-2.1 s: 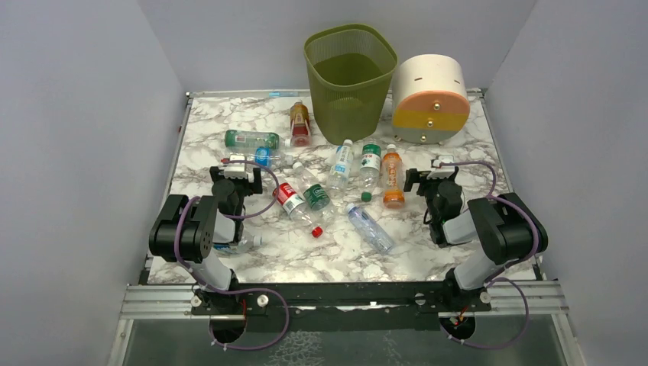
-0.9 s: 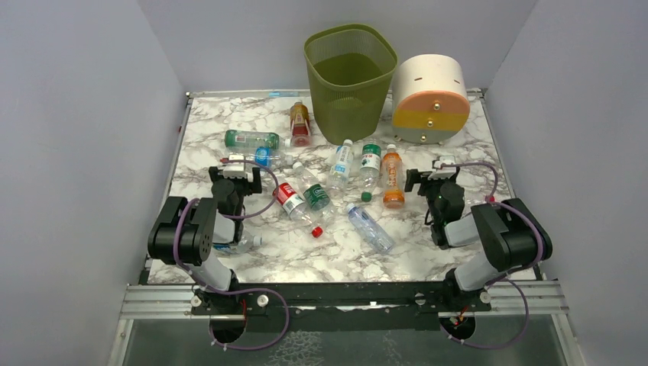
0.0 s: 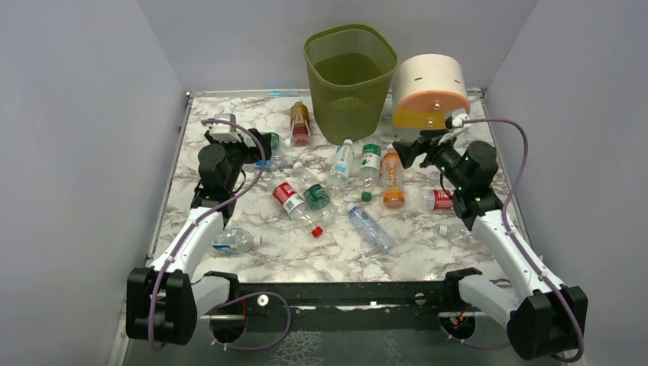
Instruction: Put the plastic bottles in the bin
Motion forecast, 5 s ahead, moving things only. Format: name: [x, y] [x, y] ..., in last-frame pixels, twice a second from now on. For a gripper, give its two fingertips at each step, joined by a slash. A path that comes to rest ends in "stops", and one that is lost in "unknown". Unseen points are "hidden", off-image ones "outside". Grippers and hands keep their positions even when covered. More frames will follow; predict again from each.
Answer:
clear bluish plastic bottle: [371, 228] [371, 228] [371, 228] [371, 228] [371, 228] [371, 228] [371, 228] [368, 226] [365, 221] [358, 203] [343, 168]
robot's left gripper: [241, 134]/[269, 133] [266, 139]/[287, 140] [274, 168]/[293, 167] [267, 185]/[286, 179] [273, 183]/[291, 178] [294, 187]/[308, 184] [297, 189]/[310, 185] [294, 186]/[309, 182] [294, 187]/[309, 183] [293, 181]/[309, 178] [292, 180]/[308, 177]
robot's right gripper: [395, 142]/[420, 131] [379, 159]/[395, 151] [384, 176]/[400, 175] [388, 180]/[406, 181] [383, 194]/[401, 195] [365, 217]/[387, 213] [360, 228]/[383, 221] [360, 233]/[380, 226] [361, 235]/[375, 229] [351, 211]/[364, 206] [339, 173]/[353, 168]

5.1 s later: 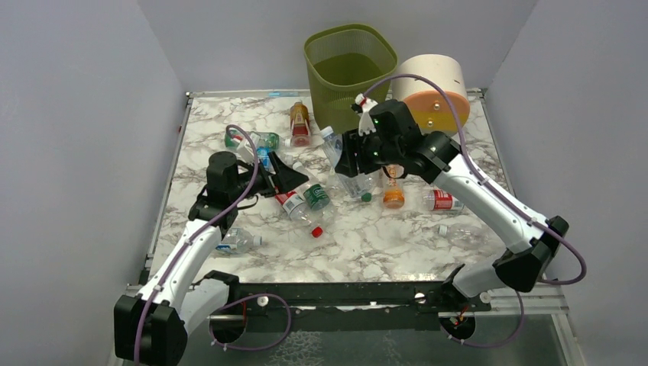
clear bluish plastic bottle: [341, 163] [347, 99] [351, 59] [344, 57] [341, 100] [345, 103] stops
robot's left gripper: [292, 180]/[308, 177] [290, 182]/[307, 179] [289, 181]/[306, 179] [288, 179]/[305, 178] [288, 179]/[305, 178] [291, 180]/[306, 178] [293, 193]/[307, 192] [298, 192]/[313, 187] [304, 186]/[318, 181] [308, 182]/[321, 177] [304, 184]/[316, 181]
robot's right gripper: [337, 168]/[351, 163] [342, 101]/[356, 99] [348, 50]/[361, 50] [342, 44]/[354, 43] [338, 58]/[361, 56] [363, 79]/[388, 77] [374, 132]/[399, 130] [372, 153]/[397, 154] [373, 160]/[398, 163] [376, 171]/[399, 174] [382, 183]/[403, 185]

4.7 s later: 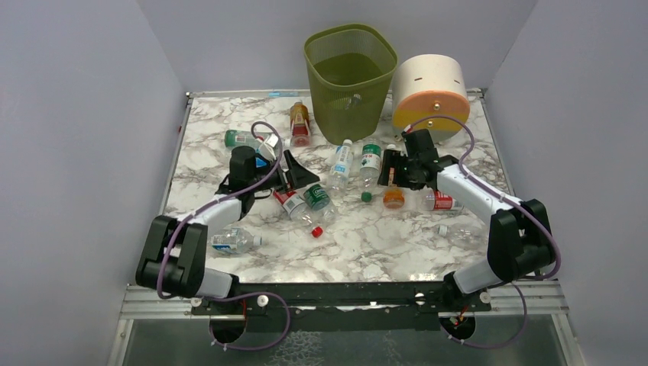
orange drink bottle: [393, 177] [393, 177] [393, 177] [396, 168] [398, 142] [388, 103] [373, 55] [363, 36] [353, 21] [346, 39] [331, 79]
robot's left gripper: [307, 182]/[319, 178] [301, 186]/[313, 185] [297, 189]/[310, 187] [298, 186]/[312, 183] [300, 181]/[315, 177] [301, 179]/[315, 176] [300, 178]/[314, 176] [300, 181]/[314, 178] stops
robot's right gripper: [380, 181]/[401, 184] [383, 186]/[404, 188] [382, 186]/[400, 188] [386, 184]/[401, 185] [387, 156]/[402, 157] [375, 128]/[388, 128] [357, 77]/[370, 77] [344, 54]/[356, 54] [335, 41]/[346, 41] [330, 51]/[342, 52] [328, 54]/[346, 53]

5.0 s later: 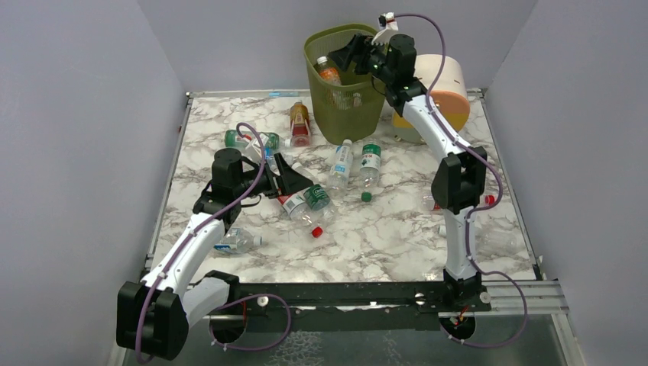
orange drink bottle: [331, 79] [340, 91] [344, 97] stops
green-capped bottle with green and white label: [370, 169] [370, 169] [370, 169] [370, 169] [369, 169] [369, 169] [369, 169] [369, 168] [372, 166] [378, 158] [384, 143]
robot's right gripper: [328, 54]/[346, 53] [349, 66]/[370, 64] [359, 146]/[379, 145] [364, 172]/[385, 172] [366, 183]/[384, 184] [362, 173]/[381, 175] [360, 169]/[378, 172] [359, 171]/[373, 173] [364, 170]/[378, 172] [372, 166]/[385, 167] [378, 153]/[391, 153]

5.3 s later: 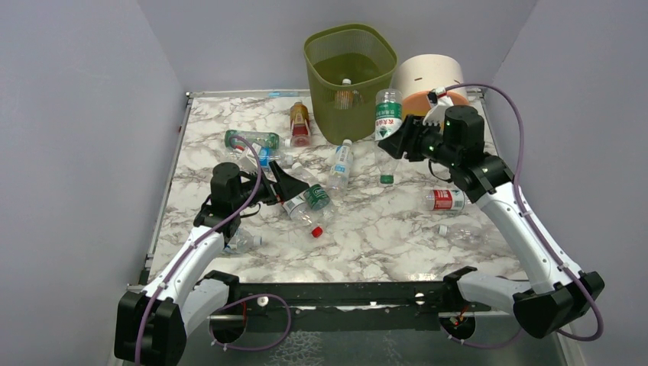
green-capped bottle with green and white label: [388, 133] [386, 108] [372, 70] [356, 29] [354, 30] [355, 65] [355, 85] stops
robot's right gripper: [381, 143]/[394, 142] [379, 121]/[392, 121] [365, 81]/[377, 81] [348, 39]/[361, 40] [346, 30]/[361, 31] [342, 42]/[365, 43] [360, 78]/[384, 76] [362, 151]/[385, 151] [355, 164]/[376, 169] [343, 161]/[362, 168] [328, 170]/[347, 176]

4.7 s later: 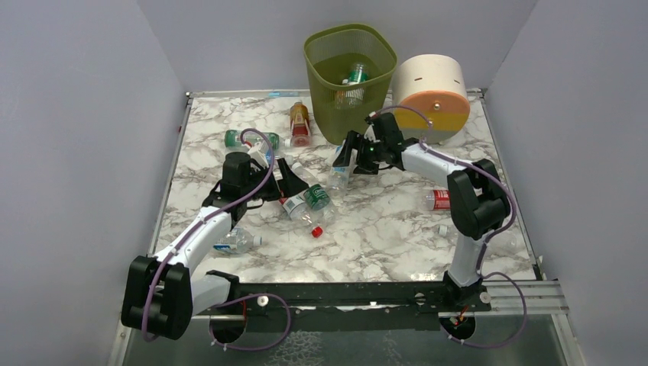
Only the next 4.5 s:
clear bottle with blue and white label: [341, 166] [338, 166] [338, 165] [343, 157] [344, 156] [342, 151] [339, 146] [337, 130] [335, 78] [357, 33]
robot's left gripper: [289, 188]/[308, 185] [290, 186]/[309, 184] [291, 184]/[309, 182] [291, 184]/[310, 182] [291, 184]/[309, 182] [292, 185]/[309, 182] [292, 184]/[310, 182] [292, 184]/[310, 182] [294, 173]/[311, 171] [293, 172]/[310, 171]
robot's right gripper: [334, 165]/[352, 171] [327, 175]/[344, 180] [331, 176]/[345, 179] [335, 167]/[349, 169] [336, 166]/[350, 168] [336, 161]/[349, 162] [334, 160]/[347, 160] [332, 149]/[343, 147] [327, 96]/[340, 92] [342, 56]/[356, 56]

